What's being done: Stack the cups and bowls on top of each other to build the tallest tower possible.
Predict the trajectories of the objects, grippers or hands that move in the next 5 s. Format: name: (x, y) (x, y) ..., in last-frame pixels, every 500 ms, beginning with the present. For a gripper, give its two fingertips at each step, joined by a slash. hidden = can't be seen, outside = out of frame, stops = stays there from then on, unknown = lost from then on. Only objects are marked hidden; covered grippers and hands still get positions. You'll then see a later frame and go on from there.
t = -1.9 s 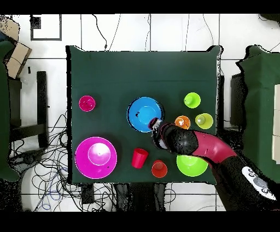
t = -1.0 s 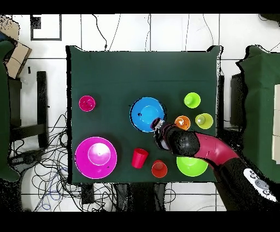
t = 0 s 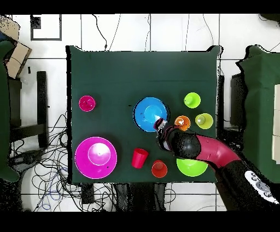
blue bowl: (151, 115) (149, 114) (148, 114) (148, 114) (148, 114) (148, 114) (148, 114) (147, 115) stops
gripper: (162, 123)/(162, 123) (160, 123)/(160, 123) (159, 122)/(159, 122) (159, 122)/(159, 122) (159, 122)/(159, 122) (159, 122)/(159, 122) (159, 122)/(159, 122) (158, 123)/(158, 123) (156, 124)/(156, 124) stops

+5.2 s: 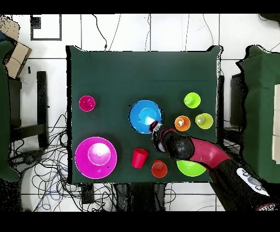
gripper: (156, 125)/(156, 125) (156, 125)/(156, 125) (158, 123)/(158, 123) (161, 123)/(161, 123) (161, 124)/(161, 124) (160, 124)/(160, 124) (157, 124)/(157, 124) (156, 125)/(156, 125) (155, 125)/(155, 125) stops

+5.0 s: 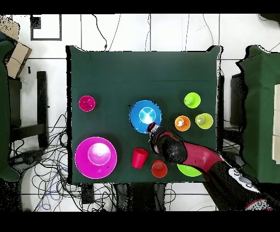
gripper: (154, 125)/(155, 126) (151, 124)/(156, 128) (150, 124)/(155, 128) (151, 122)/(157, 127) (154, 120)/(160, 125) (156, 118)/(162, 123) (156, 120)/(162, 125) (158, 121)/(163, 127) (157, 121)/(163, 127) (155, 119)/(161, 125) (148, 115)/(154, 121)

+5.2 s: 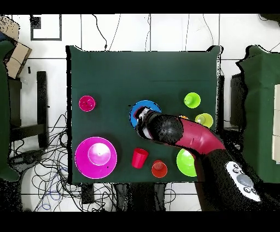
gripper: (143, 112)/(149, 118) (130, 107)/(137, 112) (127, 103)/(134, 109) (132, 101)/(139, 107) (132, 102)/(139, 108) (126, 109)/(133, 115) (124, 120)/(131, 126) (119, 128)/(126, 134) (116, 133)/(123, 139) stops

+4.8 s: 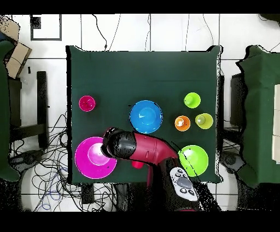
gripper: (116, 134)/(123, 139) (116, 134)/(123, 139) (116, 135)/(123, 141) (117, 135)/(123, 140) (117, 135)/(123, 140) (116, 136)/(122, 141) (115, 140)/(121, 145) (115, 151)/(122, 157) (114, 161)/(121, 166) (114, 162)/(121, 167) (113, 164)/(120, 169)

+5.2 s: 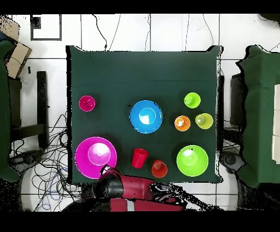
large magenta bowl: (96, 158) (98, 159) (100, 162) (97, 164) (94, 165) (94, 165) (94, 165) (94, 164) stops
gripper: (111, 167)/(117, 172) (110, 171)/(116, 175) (112, 173)/(118, 178) (113, 171)/(119, 176) (113, 165)/(120, 170) (114, 161)/(120, 166) (113, 158)/(120, 163) (111, 159)/(117, 164) (111, 163)/(114, 166) (111, 164)/(113, 165) (111, 162)/(113, 163)

